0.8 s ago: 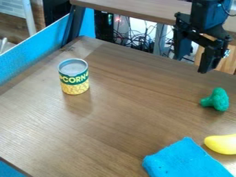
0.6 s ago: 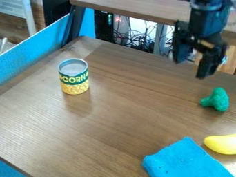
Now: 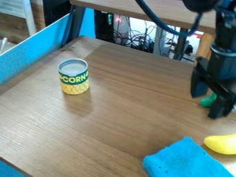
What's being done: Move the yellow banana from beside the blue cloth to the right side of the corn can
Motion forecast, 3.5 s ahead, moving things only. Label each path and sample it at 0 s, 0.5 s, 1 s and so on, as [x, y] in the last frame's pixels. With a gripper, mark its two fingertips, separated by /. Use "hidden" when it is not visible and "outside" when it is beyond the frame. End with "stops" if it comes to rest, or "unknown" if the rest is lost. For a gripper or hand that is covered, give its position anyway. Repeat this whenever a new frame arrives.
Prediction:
yellow banana: [231, 144] [230, 142] [229, 136] [227, 129] [174, 59] [131, 64] [120, 79] [118, 79]
black robot gripper: [195, 97]/[213, 118] [219, 122]/[233, 146] [219, 123]/[231, 146] [219, 125]/[230, 146] [167, 61]/[180, 73] [126, 67]/[138, 75] [116, 81]/[127, 89] [111, 80]/[126, 89]

